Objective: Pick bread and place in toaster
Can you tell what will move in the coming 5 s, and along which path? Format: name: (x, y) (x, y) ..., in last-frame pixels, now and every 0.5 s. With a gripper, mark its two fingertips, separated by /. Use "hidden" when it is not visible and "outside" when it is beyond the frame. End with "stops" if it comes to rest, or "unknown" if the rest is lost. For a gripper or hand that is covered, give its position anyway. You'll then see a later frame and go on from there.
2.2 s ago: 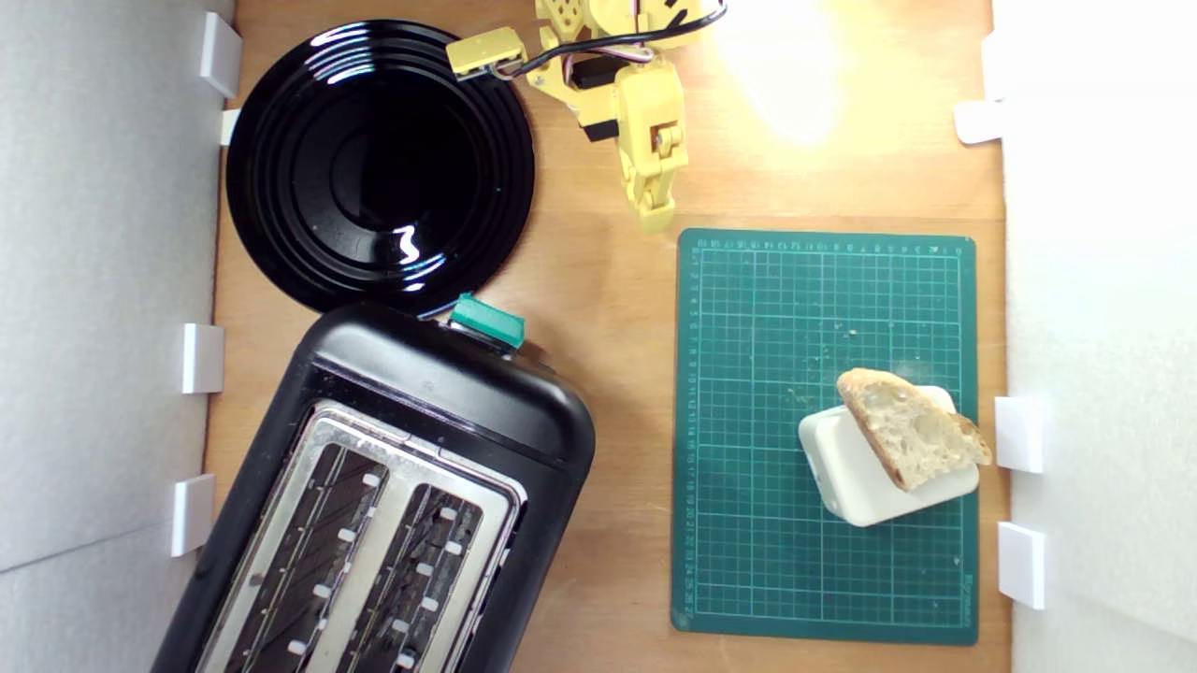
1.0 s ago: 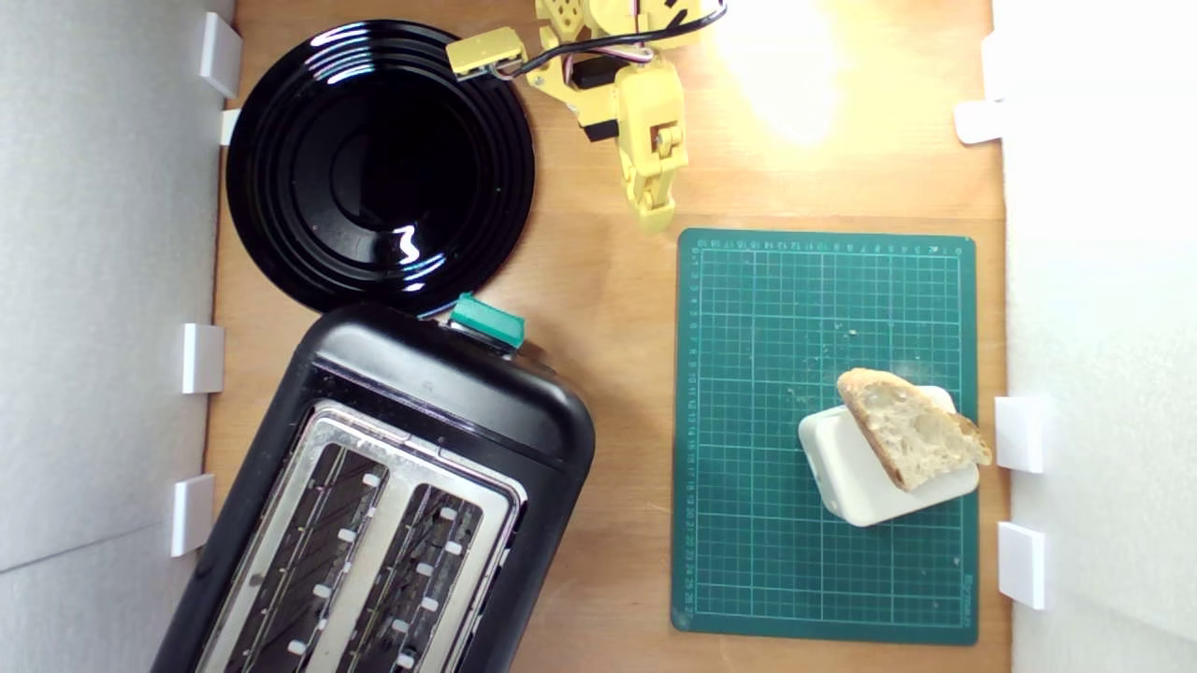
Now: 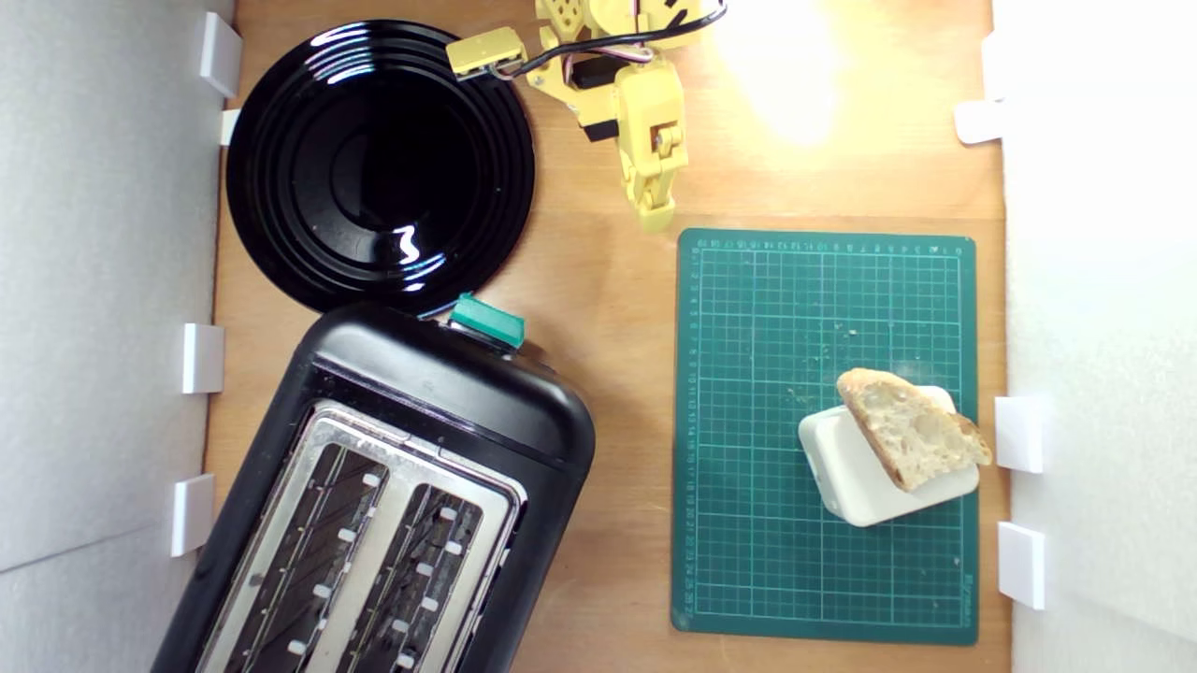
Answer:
yellow gripper: (649, 222)/(660, 226) (653, 231)/(665, 236) (658, 240)/(670, 245) (684, 254)/(698, 260) (722, 271)/(736, 277) (762, 268)/(778, 273) (782, 262)/(799, 267) (788, 272)/(811, 281) (782, 302)/(824, 320) (794, 323)/(848, 345) (812, 342)/(875, 365)

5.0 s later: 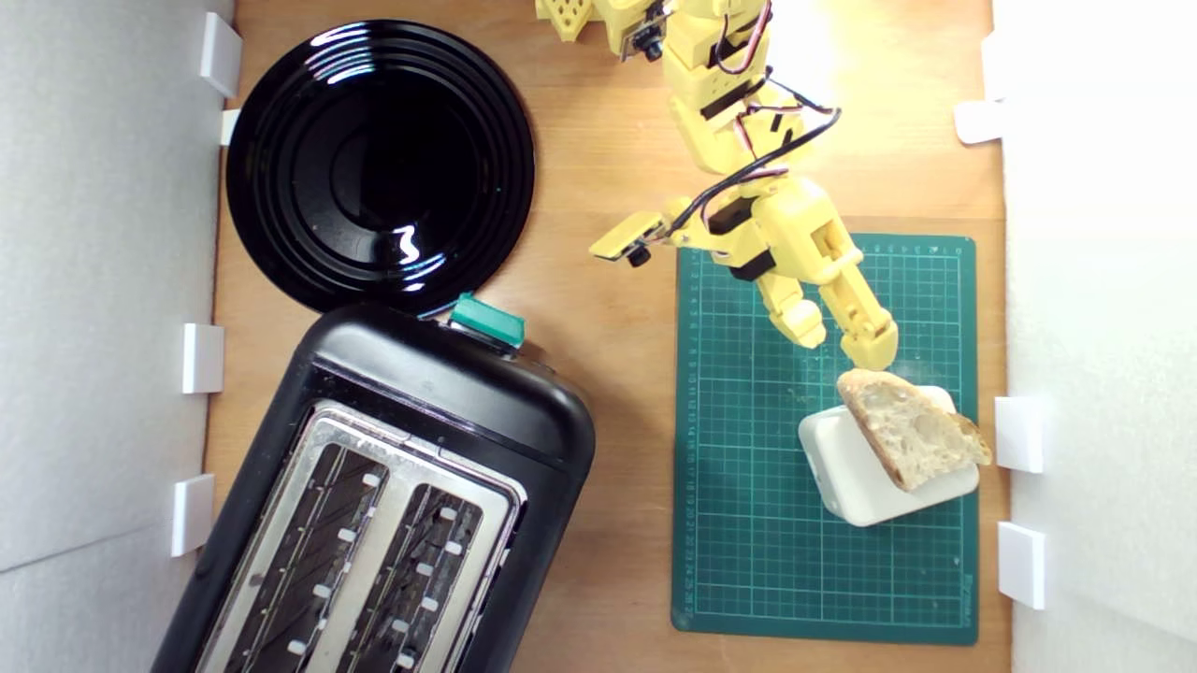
slice of bread: (913, 430) (913, 430) (913, 430) (913, 430) (913, 430) (916, 434) (923, 437) (927, 437) (940, 453) (943, 479) (906, 479)
yellow gripper: (812, 342)/(875, 365) (827, 359)/(890, 380) (834, 372)/(897, 395) (840, 381)/(905, 406) (845, 389)/(911, 413) (850, 392)/(895, 410) (857, 393)/(898, 408) (861, 393)/(903, 408) (869, 405)/(911, 422) (866, 419)/(913, 437) (824, 408)/(881, 418)

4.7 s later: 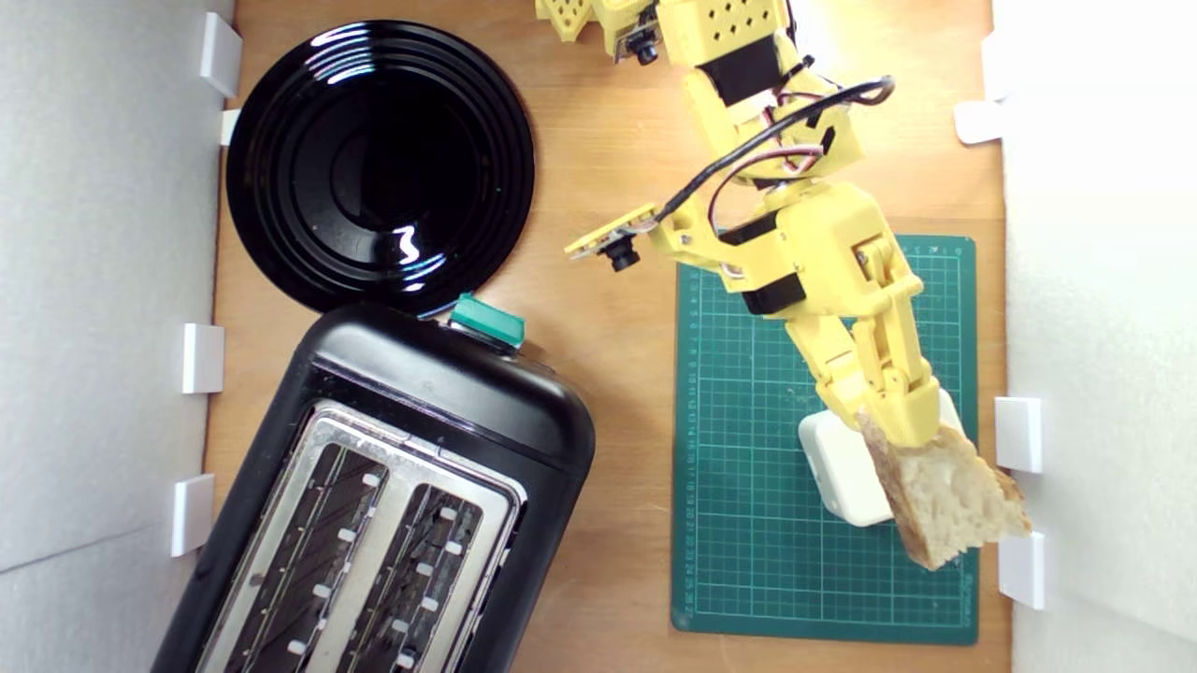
slice of bread: (939, 490) (885, 471) (787, 462) (703, 495) (582, 428) (460, 361) (417, 348) (394, 348) (371, 348) (349, 372) (327, 400)
yellow gripper: (860, 423)/(911, 441) (800, 398)/(860, 402) (714, 370)/(789, 378) (640, 381)/(733, 389) (536, 330)/(621, 346) (432, 278)/(509, 304) (395, 271)/(467, 300) (373, 275)/(444, 305) (352, 280)/(420, 311) (333, 299)/(401, 331) (311, 322)/(381, 356)

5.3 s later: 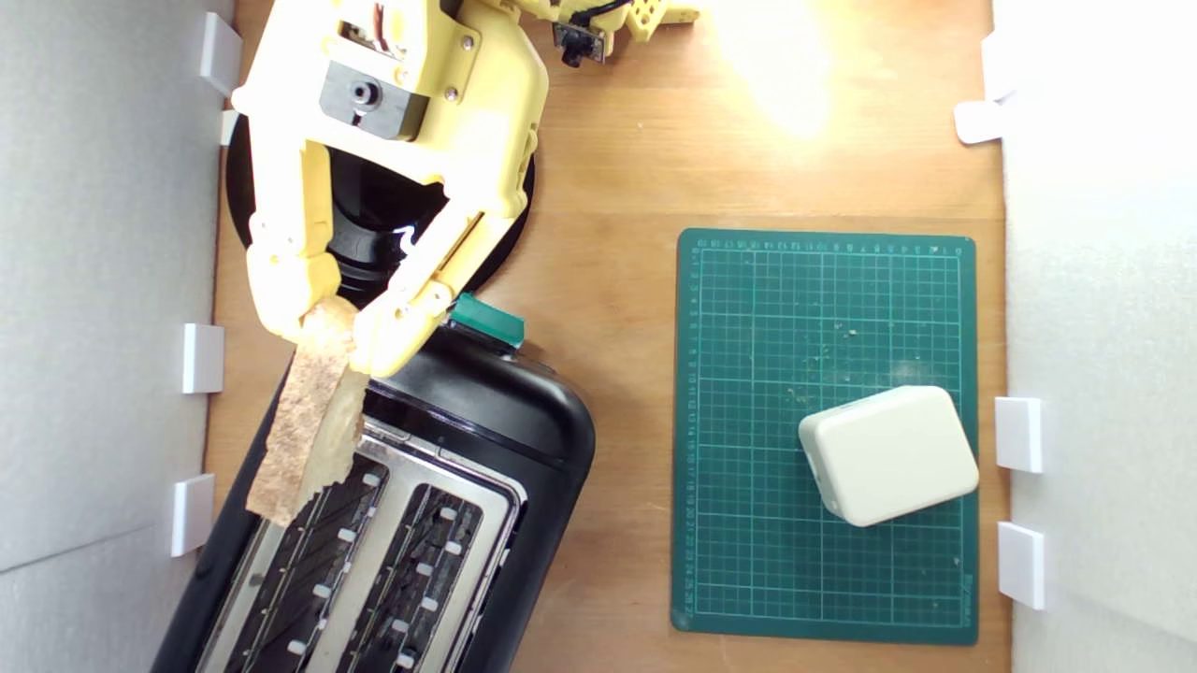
slice of bread: (312, 415) (317, 426) (322, 437) (315, 463) (309, 489) (303, 508) (303, 509) (304, 508) (307, 517) (315, 520) (320, 512)
yellow gripper: (296, 336)/(367, 372) (300, 352)/(368, 387) (305, 368)/(370, 402) (298, 397)/(363, 430) (292, 426)/(356, 458) (286, 448)/(349, 479) (285, 450)/(348, 482) (288, 448)/(352, 480) (293, 461)/(357, 492) (304, 467)/(369, 497) (308, 457)/(373, 484)

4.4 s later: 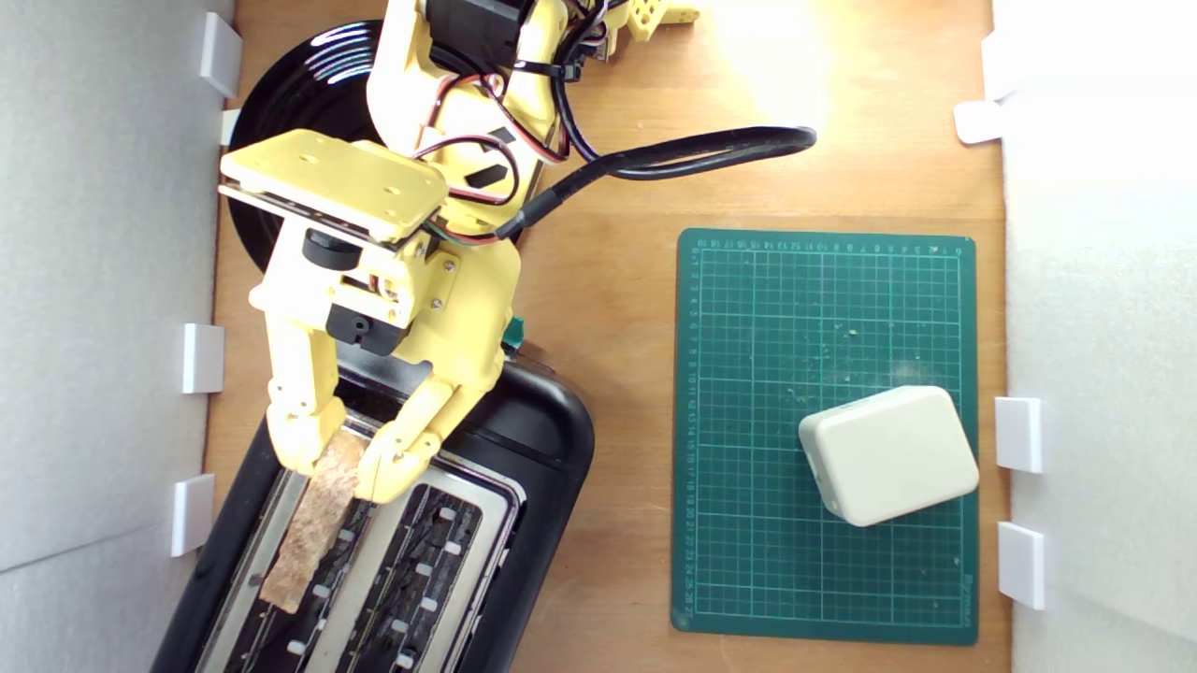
slice of bread: (314, 522) (319, 514) (324, 506) (322, 512) (321, 529) (318, 529) (328, 529) (339, 529) stops
yellow gripper: (303, 469)/(368, 499) (307, 459)/(372, 487) (311, 449)/(376, 474) (307, 456)/(371, 480) (303, 474)/(363, 500) (281, 454)/(352, 488) (281, 414)/(359, 454) (388, 397)/(467, 437) (504, 341)/(564, 377) (609, 274)/(639, 285) (626, 225)/(644, 234)

